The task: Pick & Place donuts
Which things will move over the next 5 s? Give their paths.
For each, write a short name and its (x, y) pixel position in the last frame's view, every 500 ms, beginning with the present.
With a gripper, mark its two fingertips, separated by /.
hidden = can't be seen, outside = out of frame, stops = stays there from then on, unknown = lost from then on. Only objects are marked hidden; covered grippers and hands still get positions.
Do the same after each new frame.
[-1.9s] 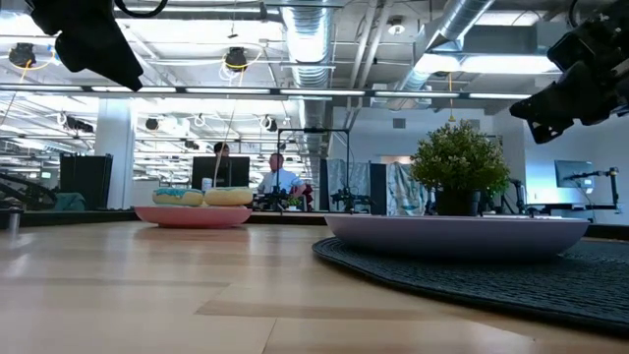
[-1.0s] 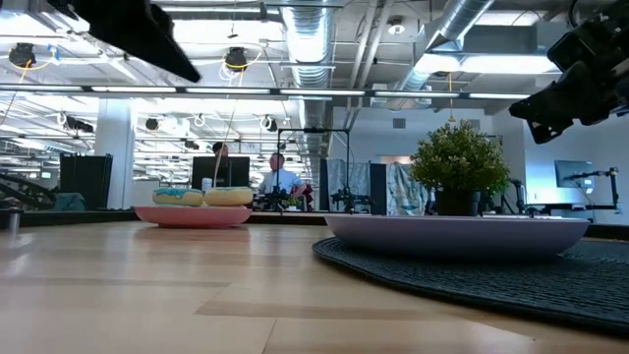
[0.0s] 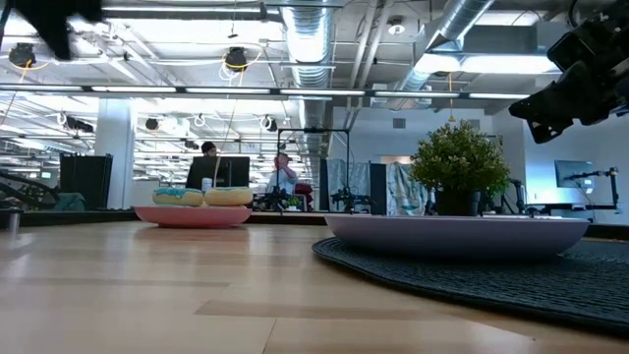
white sprinkled donut: hidden hidden hidden hidden hidden hidden hidden (353, 125) (438, 179) (447, 210) (451, 222)
robot's left gripper: (64, 60)/(83, 26) outside outside outside outside outside (49, 133)/(78, 121) (380, 141)/(405, 119) (432, 189)/(461, 186) (438, 206)/(483, 202) (452, 135)/(480, 131)

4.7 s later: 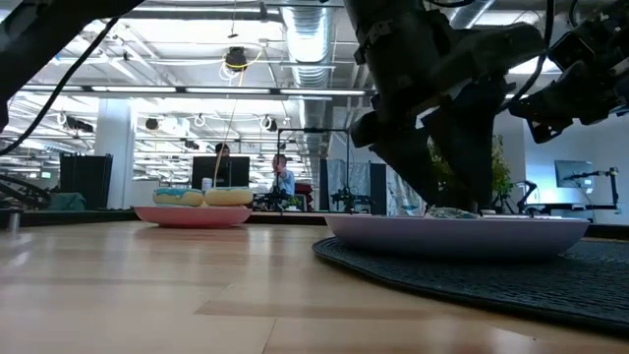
robot's left gripper: (441, 202)/(486, 198) (421, 125)/(432, 125) (368, 118)/(368, 118) (248, 85)/(248, 85) (211, 96)/(211, 96) (191, 96)/(191, 96) (161, 90)/(161, 90) (146, 76)/(146, 76) stops

